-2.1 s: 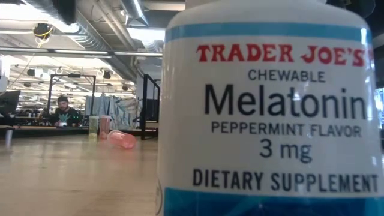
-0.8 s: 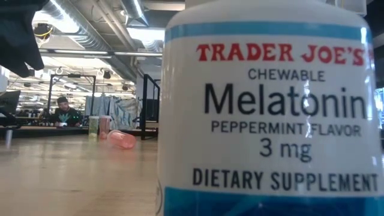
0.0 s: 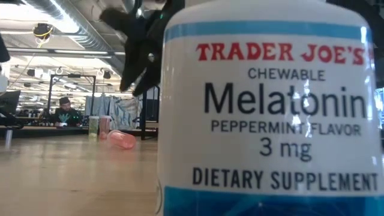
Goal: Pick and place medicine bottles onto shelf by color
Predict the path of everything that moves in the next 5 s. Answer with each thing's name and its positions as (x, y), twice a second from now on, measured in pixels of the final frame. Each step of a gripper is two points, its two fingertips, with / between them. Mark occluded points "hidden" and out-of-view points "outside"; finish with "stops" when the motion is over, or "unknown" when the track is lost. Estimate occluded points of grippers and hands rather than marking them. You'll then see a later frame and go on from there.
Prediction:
pink translucent pill bottle: (121, 140) (121, 140) (120, 140) (119, 140) (121, 140) (124, 133) (129, 114) (134, 94) (137, 83) hidden hidden
robot's left gripper: (2, 71)/(10, 64) outside outside outside outside outside outside outside outside (25, 57)/(30, 48) (57, 64)/(64, 62)
robot's right gripper: (121, 83)/(132, 89) (121, 109)/(133, 114) (113, 114)/(125, 119) (107, 127)/(120, 132) (105, 133)/(117, 137) (106, 137)/(116, 139) (103, 136)/(112, 137) (93, 113)/(102, 114) (125, 64)/(133, 64) (161, 17)/(165, 20) outside

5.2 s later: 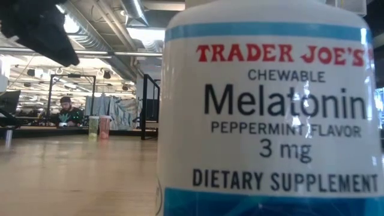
robot's left gripper: (69, 65)/(77, 65) (85, 64)/(93, 66) (88, 61)/(97, 62) (90, 65)/(100, 66) (95, 67)/(106, 69) (117, 64)/(123, 67) (116, 65)/(122, 68) stops
robot's right gripper: outside outside (257, 33)/(264, 34) (251, 59)/(258, 59) (245, 77)/(252, 77) (237, 73)/(244, 73) (228, 65)/(235, 66) (233, 68)/(241, 70) (241, 92)/(250, 94) (225, 87)/(234, 88) (223, 79)/(232, 81)

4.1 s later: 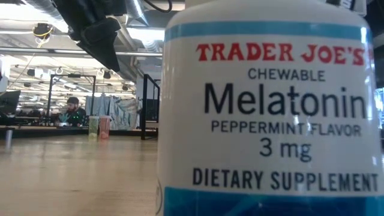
robot's left gripper: (115, 68)/(120, 71) (115, 68)/(120, 70) (115, 68)/(120, 70) (115, 68)/(120, 70) (115, 68)/(120, 70) (116, 68)/(121, 70) (116, 68)/(121, 70) (116, 68)/(121, 70) (116, 68)/(122, 70) (137, 60)/(145, 57) (172, 17)/(181, 4)
robot's right gripper: (238, 94)/(247, 95) (221, 88)/(230, 89) (222, 75)/(231, 77) (212, 55)/(220, 58) (225, 36)/(228, 42) (218, 35)/(220, 40) (213, 51)/(215, 55) (211, 55)/(213, 58) (211, 59)/(213, 62) stops

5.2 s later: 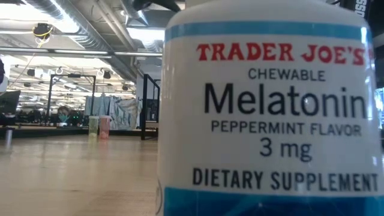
robot's left gripper: (182, 11)/outside (202, 40)/(214, 29) (203, 54)/(214, 45) (205, 58)/(217, 49) (213, 69)/(225, 60) (214, 69)/(225, 61) (215, 68)/(222, 64) (216, 68)/(222, 63) (209, 71)/(215, 67) (203, 62)/(208, 58) (203, 42)/(205, 39)
robot's right gripper: (210, 59)/(212, 61) (210, 59)/(212, 61) (210, 59)/(212, 61) (210, 59)/(212, 61) (210, 60)/(211, 62) (210, 58)/(211, 60) (210, 59)/(211, 61) (210, 59)/(212, 62) (211, 65)/(214, 68) (240, 53)/(239, 57) (252, 47)/(251, 52)

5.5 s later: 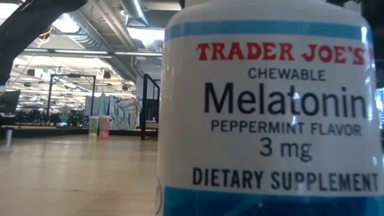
robot's left gripper: (215, 56)/(217, 54) (224, 78)/(225, 77) (221, 102)/(222, 103) (218, 104)/(219, 104) (214, 105)/(215, 106) (211, 107)/(211, 108) (216, 106)/(216, 107) (212, 107)/(212, 108) (213, 107)/(213, 108) stops
robot's right gripper: (259, 44)/(261, 48) (274, 28)/(279, 32) (275, 32)/(280, 34) stops

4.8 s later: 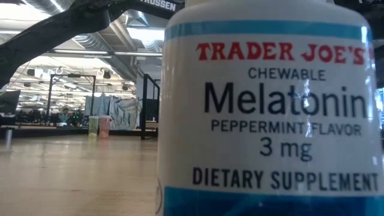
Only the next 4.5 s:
robot's left gripper: (215, 107)/(216, 107) (215, 107)/(216, 107) (216, 106)/(216, 107) (218, 105)/(218, 107) (220, 94)/(219, 97) (203, 94)/(204, 94) (206, 109)/(208, 108) (212, 114)/(214, 114) (217, 112)/(219, 113) (212, 114)/(214, 114)

